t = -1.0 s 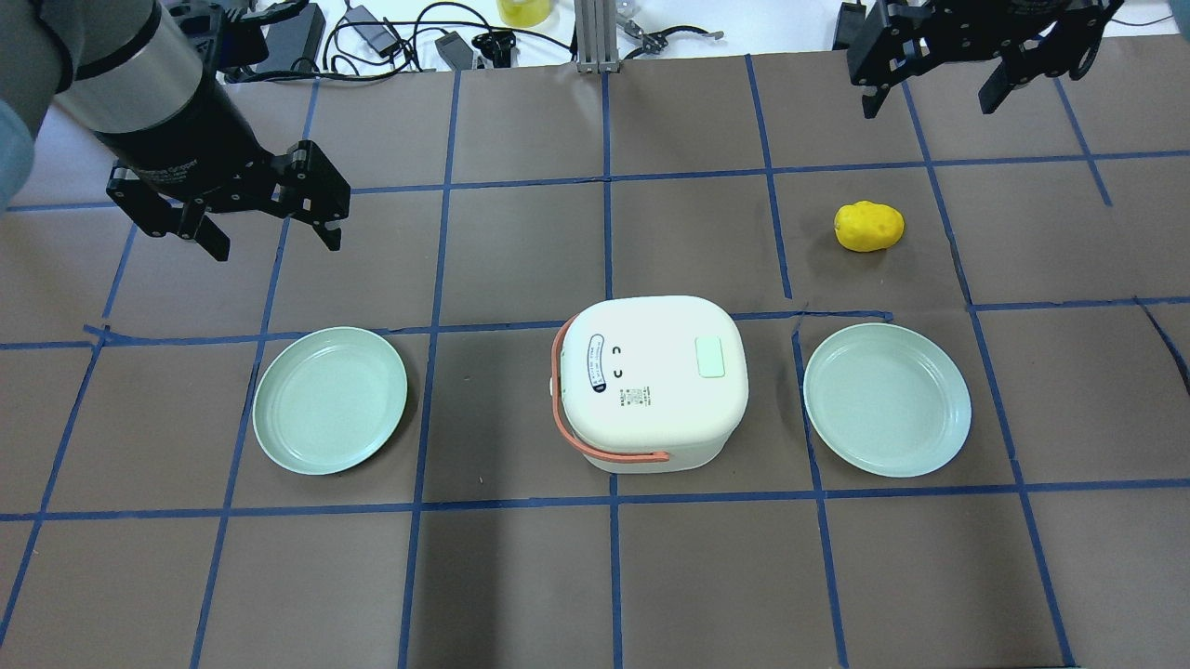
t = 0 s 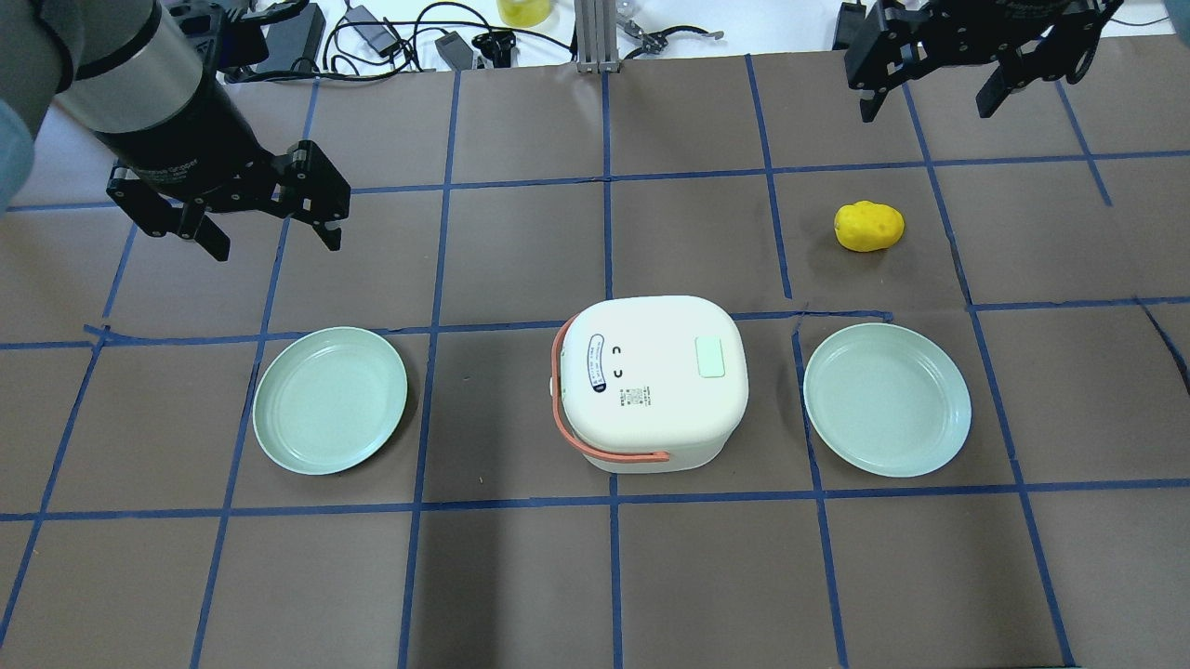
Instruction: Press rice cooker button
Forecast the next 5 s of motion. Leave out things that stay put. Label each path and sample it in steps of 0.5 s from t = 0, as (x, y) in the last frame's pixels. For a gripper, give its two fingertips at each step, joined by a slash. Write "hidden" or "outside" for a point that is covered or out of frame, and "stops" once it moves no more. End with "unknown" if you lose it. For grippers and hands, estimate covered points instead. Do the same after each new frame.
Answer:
white rice cooker lid: (654, 372) (654, 372) (654, 372) (654, 372) (654, 372) (654, 372) (654, 372) (654, 372) (654, 372) (654, 365) (602, 345)
robot's right gripper: (870, 112)/(980, 108) (871, 112)/(981, 108) (870, 119)/(974, 116) (859, 174)/(906, 174) (785, 279)/(787, 279) (720, 354)/(721, 354) (710, 365)/(713, 365) (710, 362)/(714, 362) (710, 363)/(715, 363) (702, 341)/(734, 340) (738, 219)/(830, 222)

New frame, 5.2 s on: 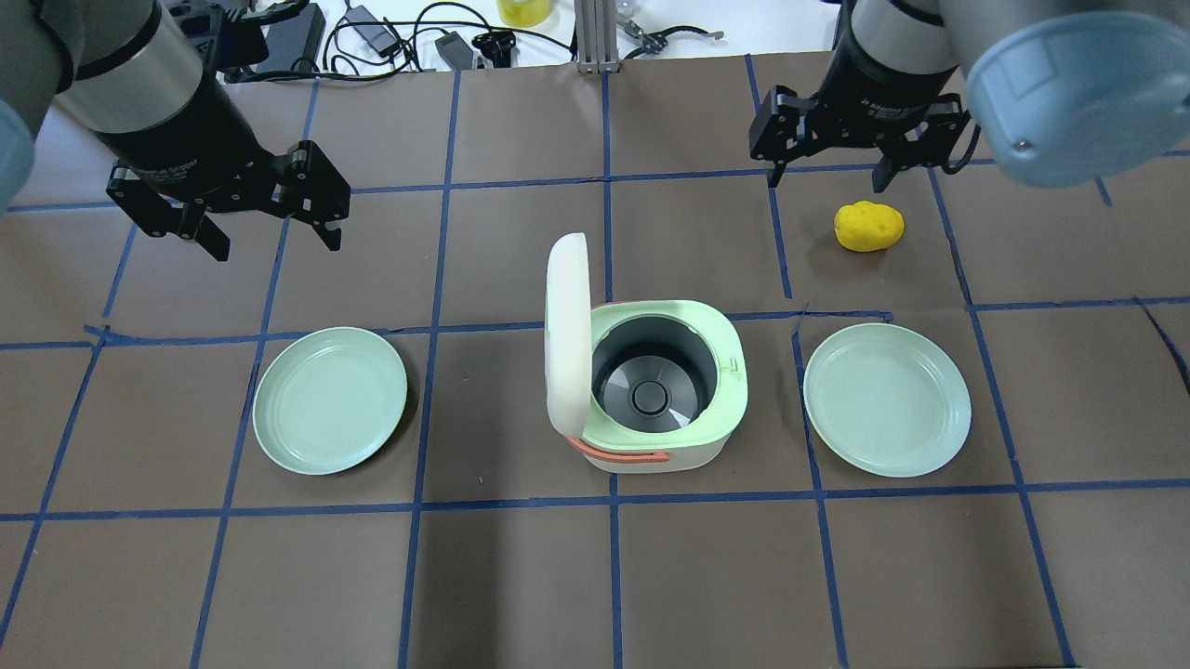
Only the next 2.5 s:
robot's right gripper: (778, 176)/(875, 182) (846, 125)/(948, 132) (851, 128)/(952, 131) (849, 145)/(951, 143) (869, 137)/(975, 131) (870, 145)/(976, 139)

